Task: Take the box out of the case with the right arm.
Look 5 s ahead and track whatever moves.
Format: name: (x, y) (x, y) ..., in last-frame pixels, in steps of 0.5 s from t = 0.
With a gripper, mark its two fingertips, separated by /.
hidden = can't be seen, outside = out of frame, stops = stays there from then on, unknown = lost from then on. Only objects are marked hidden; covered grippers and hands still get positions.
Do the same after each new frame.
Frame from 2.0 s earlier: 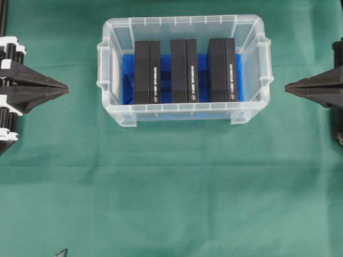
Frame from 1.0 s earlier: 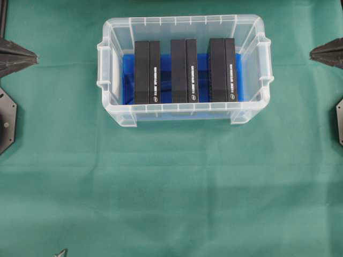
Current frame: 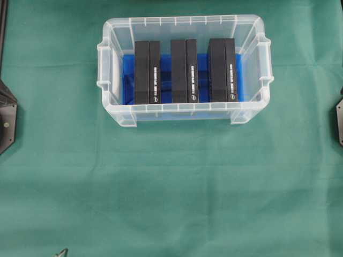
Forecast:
robot's right gripper: outside (341, 96)/(342, 95) (341, 93)/(342, 93) (336, 52)/(337, 52) (318, 39)/(336, 38) (306, 36)/outside (307, 38)/outside (247, 45)/(291, 46) (171, 48)/(215, 48) (157, 49)/(200, 47) (159, 50)/(203, 47)

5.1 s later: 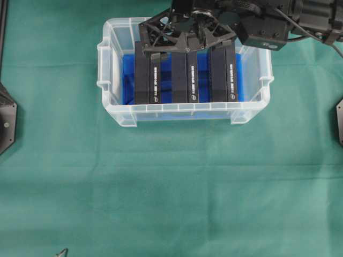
black camera box: (184, 73) (184, 73) (184, 73) (184, 73) (184, 73) (184, 73) (184, 73) (184, 73) (184, 73) (187, 57) (191, 41)
robot's right gripper: (160, 50)/(203, 47) (160, 50)/(204, 47) (160, 50)/(204, 47) (161, 50)/(204, 47) (161, 52)/(204, 49) (164, 63)/(203, 61) (164, 78)/(201, 77) (167, 80)/(197, 80) (170, 81)/(195, 81) (171, 68)/(198, 68) (173, 33)/(205, 33)

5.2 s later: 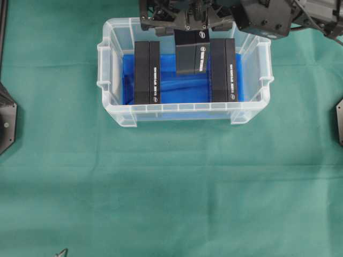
black camera box: (192, 34) (193, 34) (193, 34) (193, 34) (193, 34) (193, 34) (193, 35) (190, 68) (189, 101) (193, 123) (197, 146)
robot's right gripper: (172, 21)/(205, 22) (172, 20)/(205, 21) (173, 20)/(206, 21) (173, 20)/(206, 21) (173, 20)/(206, 21) (173, 20)/(206, 21) (173, 20)/(206, 21) (169, 48)/(203, 49) (171, 121)/(207, 122) (180, 132)/(216, 134) (181, 133)/(216, 136)

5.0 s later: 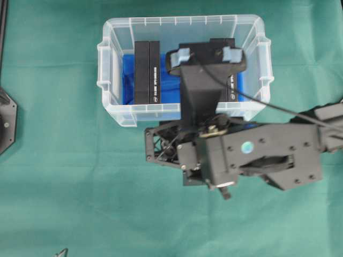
black camera box: (197, 146) (194, 158) (193, 166) (193, 168) stops
robot's right gripper: (181, 133)/(216, 136) (179, 152)/(208, 154) (182, 166)/(208, 169) (180, 166)/(211, 169) (178, 166)/(214, 169) (176, 148)/(218, 152) (179, 137)/(225, 141) (216, 130)/(262, 132) (285, 115)/(331, 116) (304, 107)/outside (297, 58)/(341, 59)

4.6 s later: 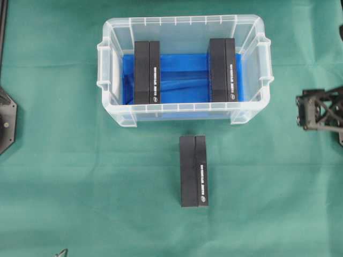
robot's left gripper: (6, 106)/(5, 111) (5, 106)/(4, 111) (5, 106)/(4, 110) (4, 106)/(4, 110) (5, 106)/(5, 111) (5, 106)/(4, 111) (1, 105)/(0, 110) outside stops
robot's right gripper: (303, 102)/outside (299, 51)/(342, 51) (300, 44)/(342, 45) (300, 45)/(342, 45) (300, 45)/(342, 46) (266, 44)/(308, 45) (180, 44)/(222, 44) (128, 58)/(169, 57) (122, 57)/(163, 56) stops

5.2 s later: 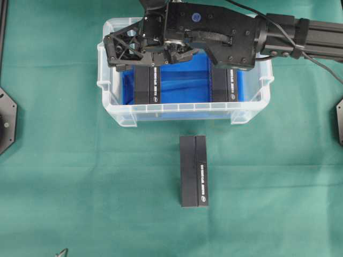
black camera box: (147, 74) (147, 74) (147, 74) (147, 74) (147, 74) (149, 74) (150, 74) (149, 72) (148, 56) (149, 46) (150, 47)
robot's right gripper: (122, 55)/(163, 55) (122, 55)/(163, 55) (123, 59)/(164, 58) (127, 72)/(163, 70) (130, 75)/(166, 72) (128, 78)/(163, 77) (135, 81)/(162, 81) (132, 77)/(159, 77) (128, 51)/(159, 51) (127, 29)/(162, 30) (127, 30)/(162, 31)

